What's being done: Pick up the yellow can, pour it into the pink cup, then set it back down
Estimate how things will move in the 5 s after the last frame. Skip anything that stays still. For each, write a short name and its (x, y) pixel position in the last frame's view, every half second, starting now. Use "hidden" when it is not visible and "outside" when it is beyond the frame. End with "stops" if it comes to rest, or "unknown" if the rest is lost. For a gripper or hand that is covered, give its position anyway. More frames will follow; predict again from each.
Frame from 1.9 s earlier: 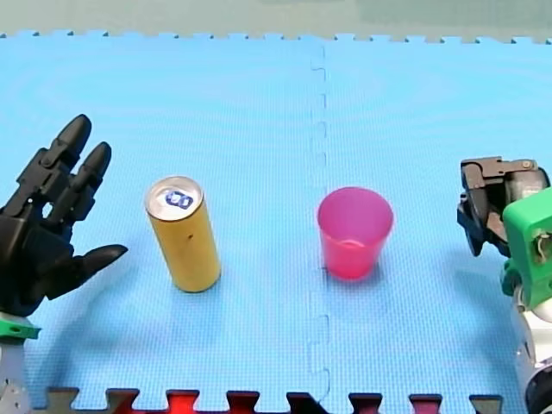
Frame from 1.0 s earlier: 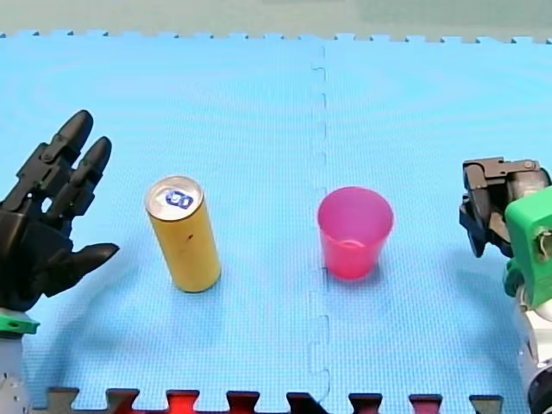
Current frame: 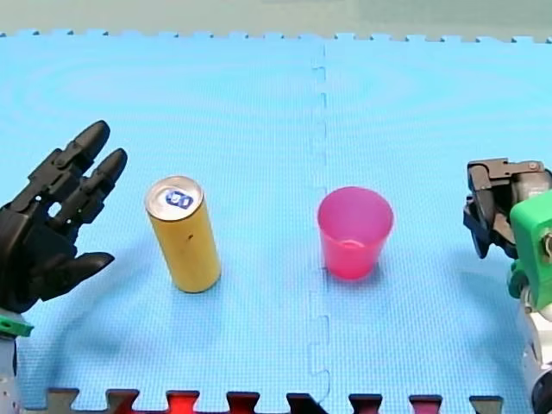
robot's left hand: (115, 199) (135, 219) (147, 233) (163, 235) (165, 235) (163, 233) (160, 232) (175, 235) (198, 238) (202, 236) (211, 229)
robot's right hand: (472, 229) (474, 230) (477, 229) (484, 227) (489, 228) (492, 229) (499, 228) (500, 229) (499, 231) (498, 231) (494, 231)

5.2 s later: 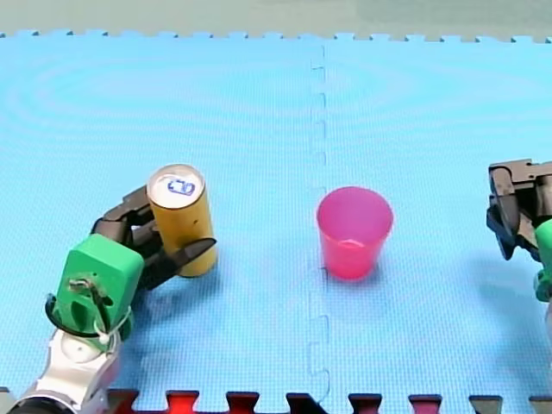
yellow can: (184, 222) (178, 220) (181, 162) (208, 124) (239, 104) (266, 97) (269, 91) (268, 90) (274, 95) stops
robot's left hand: (206, 224) (200, 223) (204, 153) (223, 127) (252, 102) (265, 93) (258, 92) (253, 91) (259, 94) (263, 94) (265, 95)
robot's right hand: (493, 233) (491, 234) (482, 237) (477, 238) (469, 238) (462, 238) (459, 239) (455, 236) stops

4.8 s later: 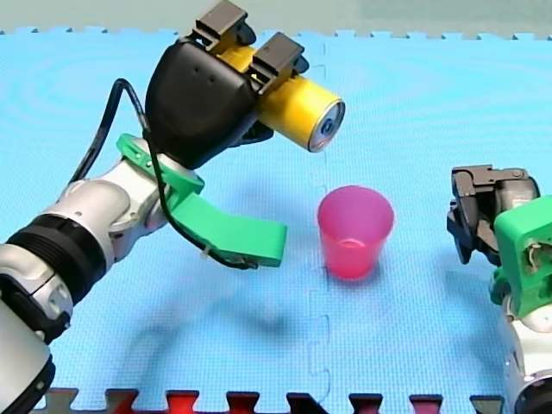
yellow can: (277, 97) (278, 96) (279, 95) (276, 95) (265, 101) (248, 124) (219, 168) (174, 207) (152, 218) (167, 228) (180, 236)
robot's left hand: (265, 95) (266, 95) (266, 93) (262, 92) (254, 98) (256, 135) (253, 181) (189, 214) (177, 223) (191, 233) (200, 240)
robot's right hand: (455, 234) (454, 234) (454, 234) (454, 235) (455, 236) (454, 237) (453, 238) (463, 238) (473, 238) (479, 239) (483, 239)

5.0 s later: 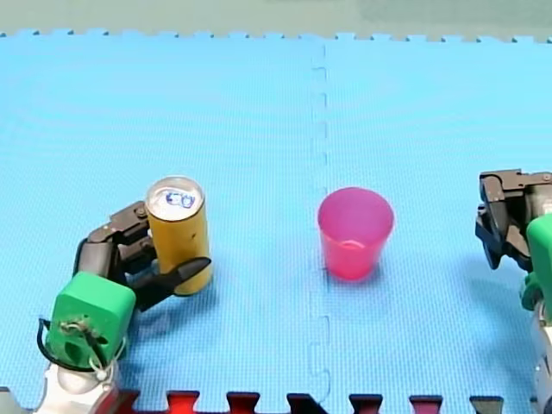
robot's left hand: (200, 240) (208, 245) (211, 253) (188, 243) (183, 241) (176, 230) (164, 227) (130, 244) (107, 237) (102, 216) (97, 199)

